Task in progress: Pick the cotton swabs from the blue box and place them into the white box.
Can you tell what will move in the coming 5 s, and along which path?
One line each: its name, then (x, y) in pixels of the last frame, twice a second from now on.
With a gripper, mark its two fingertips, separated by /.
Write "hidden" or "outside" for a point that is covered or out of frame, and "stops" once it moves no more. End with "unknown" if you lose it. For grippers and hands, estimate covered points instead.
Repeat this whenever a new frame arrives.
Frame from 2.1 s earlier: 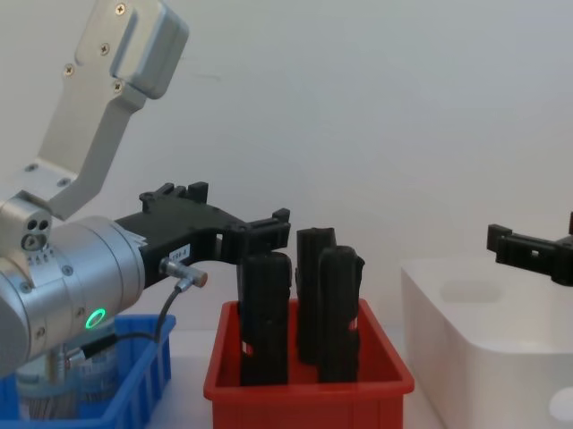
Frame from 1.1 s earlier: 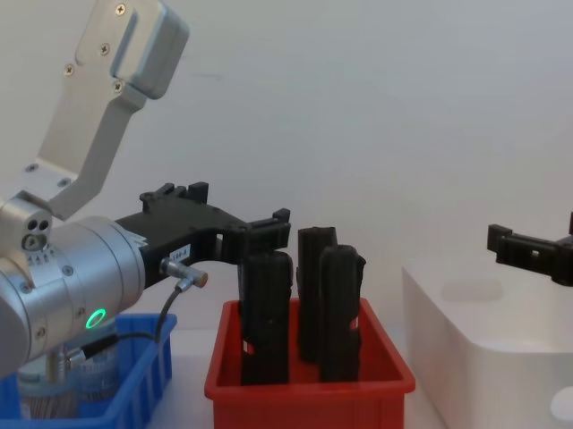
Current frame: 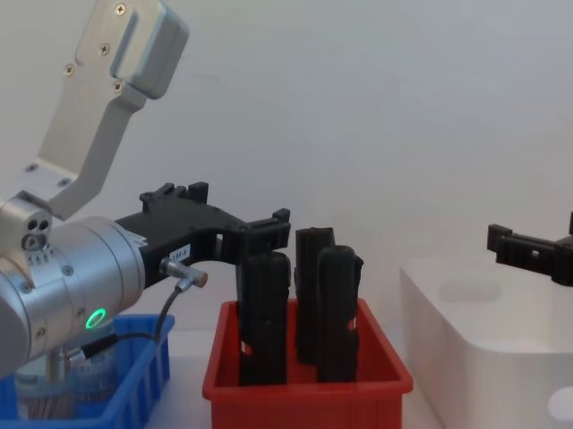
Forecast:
black plastic bag roll: (338, 316) (338, 316) (338, 316) (338, 316) (338, 316) (338, 316) (338, 316) (338, 316) (335, 300) (332, 284) (377, 285)
right gripper: (493, 238)/(571, 223) (493, 238)/(571, 223) (475, 237)/(555, 223) (406, 251)/(475, 236) (340, 261)/(399, 248) (328, 267)/(365, 255) (322, 277)/(352, 264) (315, 287)/(339, 273) (316, 267)/(340, 254) (317, 247)/(340, 235) (361, 227)/(390, 217)

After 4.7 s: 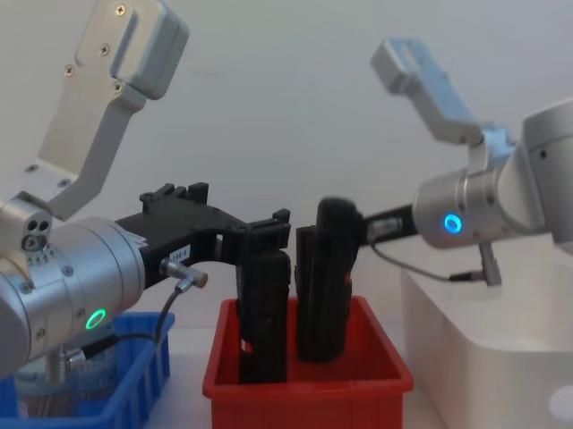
black plastic bag roll: (331, 278) (407, 290) (483, 303) (545, 319) (547, 348) (548, 359) stops
left gripper: (201, 190)/(283, 222) (201, 190)/(283, 222) (201, 190)/(283, 222) (196, 189)/(279, 221) (174, 184)/(257, 216) (135, 204)/(219, 235) (71, 271)/(153, 298) (21, 324)/(76, 353) (0, 342)/(35, 372) (0, 336)/(55, 364) (8, 337)/(78, 361)
right gripper: (318, 240)/(340, 228) (390, 219)/(423, 210) (462, 199)/(506, 192) (524, 185)/(571, 179) (549, 197)/(571, 190) (547, 147)/(571, 143) (533, 72)/(571, 73) (526, 33)/(571, 37) (524, 18)/(571, 23) (524, 14)/(571, 20) (524, 13)/(571, 19)

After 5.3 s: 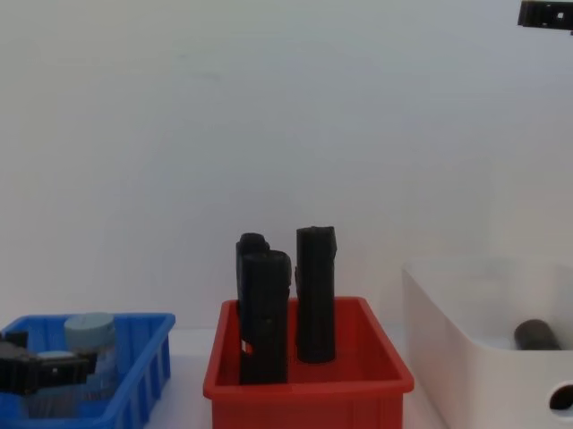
swab jar with blue lid: (48, 396) (48, 396) (48, 396) (39, 399) (39, 385) (40, 372) (59, 301) (90, 192) (180, 72) (286, 6) (332, 8)
left gripper: (19, 340)/(90, 363) (20, 352)/(88, 374) (13, 366)/(82, 388) (9, 375)/(73, 395) (9, 360)/(73, 379) (9, 346)/(74, 362) (28, 275)/(94, 292) (59, 166)/(127, 185) (148, 46)/(216, 66) (260, 0)/(315, 0) (306, 0)/(368, 1)
right gripper: (524, 13)/(571, 19) (524, 13)/(571, 19) (524, 13)/(571, 19) (524, 13)/(571, 19) (524, 13)/(571, 19) (524, 13)/(571, 19) (515, 24)/(569, 25) (500, 41)/(562, 37) (440, 84)/(506, 76) (368, 138)/(428, 115) (294, 205)/(343, 165)

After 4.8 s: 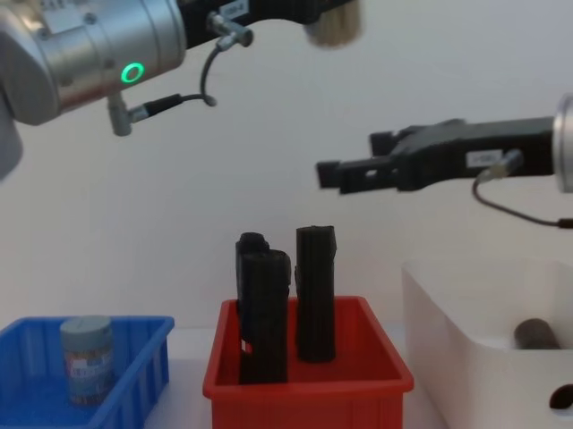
swab jar with blue lid: (329, 3) (338, 16) (273, 51) (240, 83) (220, 109) (222, 118) (231, 121) (249, 116) (263, 111) (268, 108) (269, 109)
left gripper: (302, 0)/(362, 0) (313, 0)/(378, 3) (246, 20)/(312, 41) (213, 54)/(278, 75) (193, 81)/(256, 101) (195, 91)/(259, 111) (204, 95)/(268, 115) (221, 90)/(286, 110) (234, 84)/(300, 104) (239, 81)/(306, 101) (242, 80)/(308, 100)
right gripper: (323, 174)/(376, 144) (249, 252)/(293, 196) (226, 281)/(264, 215) (227, 245)/(271, 188) (232, 209)/(280, 160) (246, 187)/(295, 141) (254, 174)/(304, 130) (252, 174)/(303, 130) (248, 172)/(300, 128) (240, 168)/(295, 124) (240, 163)/(279, 131)

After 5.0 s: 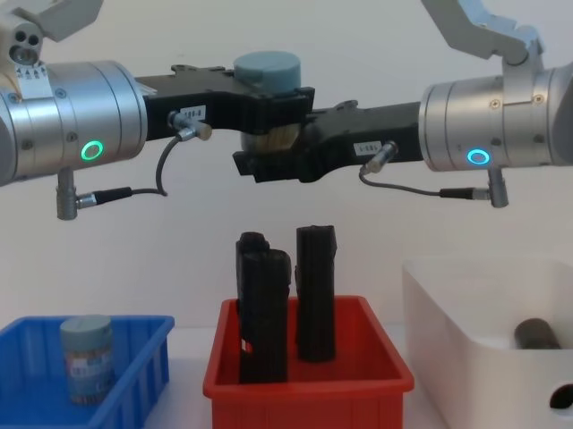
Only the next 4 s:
swab jar with blue lid: (269, 109) (267, 110) (271, 114) (328, 145) (411, 182) (469, 208) (463, 206) hidden hidden
right gripper: (240, 163)/(279, 131) (238, 162)/(278, 131) (244, 166)/(283, 135) (307, 190)/(345, 163) (389, 223)/(426, 199) (444, 246)/(482, 225) (431, 239)/(475, 219) (412, 228)/(468, 206) (408, 225)/(464, 202)

